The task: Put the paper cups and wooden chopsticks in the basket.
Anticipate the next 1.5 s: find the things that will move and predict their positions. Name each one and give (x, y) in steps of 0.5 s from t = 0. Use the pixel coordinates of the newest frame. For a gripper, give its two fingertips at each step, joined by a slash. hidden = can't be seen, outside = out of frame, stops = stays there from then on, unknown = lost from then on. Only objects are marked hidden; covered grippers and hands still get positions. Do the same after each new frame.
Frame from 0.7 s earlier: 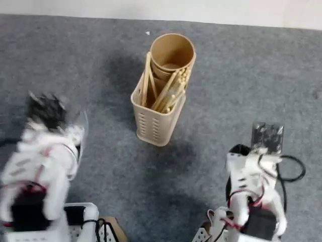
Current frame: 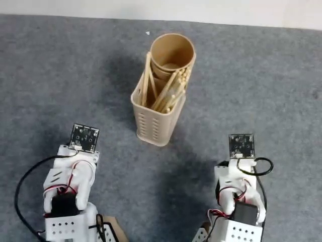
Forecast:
left gripper: (89, 178)/(85, 177) (90, 186)/(87, 185) stops
right gripper: (229, 177)/(225, 177) (228, 186)/(224, 186) stops

